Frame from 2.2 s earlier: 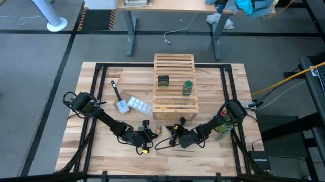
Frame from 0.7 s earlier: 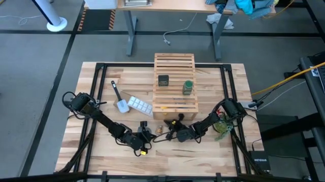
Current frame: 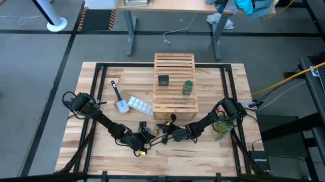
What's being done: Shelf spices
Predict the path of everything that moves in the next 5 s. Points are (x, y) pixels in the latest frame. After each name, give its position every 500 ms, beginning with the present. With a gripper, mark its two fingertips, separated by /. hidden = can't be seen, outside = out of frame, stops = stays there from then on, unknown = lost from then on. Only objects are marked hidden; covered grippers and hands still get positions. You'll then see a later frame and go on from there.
small clear spice jar: (156, 131) (157, 133) (163, 130) (169, 125) (168, 125) (168, 126) (170, 126) (167, 129) (164, 131) stops
robot's left gripper: (156, 135)/(156, 135) (156, 136)/(156, 136) (156, 133)/(156, 133) (155, 133)/(155, 133) (157, 131)/(157, 131) (157, 130)/(157, 130) (158, 130)/(158, 130) (158, 130)/(158, 130) (157, 128)/(157, 128) (158, 126)/(158, 126) (160, 128)/(160, 128)
robot's right gripper: (157, 126)/(157, 126) (155, 130)/(155, 130) (152, 137)/(152, 137) (161, 132)/(161, 132) (174, 125)/(174, 125) (175, 120)/(175, 120) (173, 119)/(173, 119) (169, 123)/(169, 123) (166, 126)/(167, 126) (168, 131)/(168, 131) (167, 132)/(167, 131)

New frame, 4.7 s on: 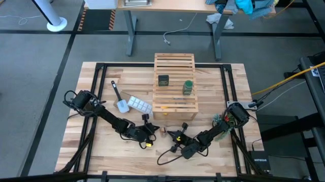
robot's left gripper: (160, 127)/(160, 127) (160, 128)/(160, 128) (158, 135)/(158, 135) (158, 138)/(158, 138) (160, 140)/(160, 140) (162, 138)/(162, 138) (164, 140)/(164, 140) (164, 140)/(164, 140) (164, 139)/(164, 139) (163, 138)/(163, 138) (158, 138)/(158, 138)
robot's right gripper: (167, 131)/(167, 131) (166, 132)/(166, 132) (168, 125)/(168, 124) (167, 126)/(167, 126) (166, 126)/(166, 126) (165, 128)/(165, 128) (165, 129)/(165, 129) (165, 132)/(165, 132) (165, 133)/(165, 133) (165, 131)/(165, 130) (167, 131)/(167, 131)

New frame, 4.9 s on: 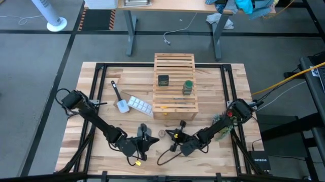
robot's left gripper: (159, 139)/(159, 139) (157, 136)/(157, 136) (156, 130)/(156, 135) (154, 130)/(154, 138) (156, 127)/(156, 134) (156, 127)/(157, 134) (155, 129)/(156, 137) (159, 130)/(160, 137) (161, 129)/(162, 137) (164, 131)/(163, 139) (166, 132)/(165, 140)
robot's right gripper: (165, 131)/(165, 131) (175, 132)/(175, 131) (183, 134)/(183, 134) stops

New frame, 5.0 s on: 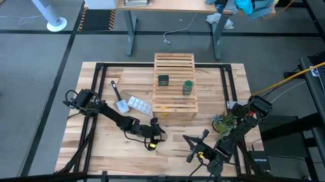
small clear spice jar: (164, 136) (164, 136) (164, 136) (173, 137) (175, 120) (169, 97) (165, 98) stops
robot's left gripper: (166, 132)/(165, 140) (165, 133)/(165, 139) (166, 134)/(165, 139) (174, 133)/(174, 139) (176, 115)/(177, 122) (168, 91)/(171, 96) (165, 91)/(168, 97) (165, 90)/(168, 98) (164, 83)/(168, 91) (139, 91)/(140, 101) (131, 107)/(130, 116)
robot's right gripper: (183, 136)/(183, 135) (183, 136)/(183, 136) (183, 136)/(183, 136) (190, 140)/(190, 140) (194, 145)/(194, 145) (194, 145)/(194, 145) (194, 145)/(194, 145) (194, 145)/(194, 145) (197, 142)/(197, 142) (212, 139)/(212, 139) (214, 132)/(214, 132)

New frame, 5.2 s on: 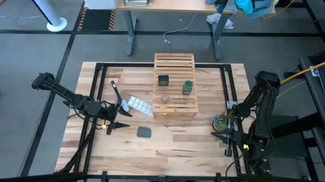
robot's left gripper: (132, 116)/(130, 124) (130, 126)/(125, 134) (126, 131)/(119, 139) (126, 131)/(120, 139) (128, 129)/(122, 137) stops
robot's right gripper: (211, 134)/(211, 134) (208, 133)/(208, 132) (207, 132)/(207, 132) (207, 134)/(207, 134) (207, 142)/(207, 141) (199, 152)/(199, 152) (212, 142)/(212, 142) (216, 130)/(216, 130) (217, 131)/(216, 131) (216, 128)/(216, 128) (211, 128)/(211, 128)

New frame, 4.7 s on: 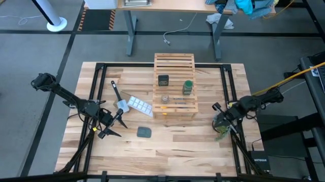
robot's left gripper: (128, 128)/(122, 136) (128, 128)/(122, 136) (131, 122)/(128, 130) (135, 106)/(133, 115) (128, 108)/(122, 116) (117, 113)/(109, 120) (114, 115)/(106, 121) (117, 117)/(109, 123) (117, 117)/(109, 124) (124, 112)/(119, 120) (127, 113)/(122, 121)
robot's right gripper: (214, 128)/(214, 127) (209, 126)/(209, 126) stops

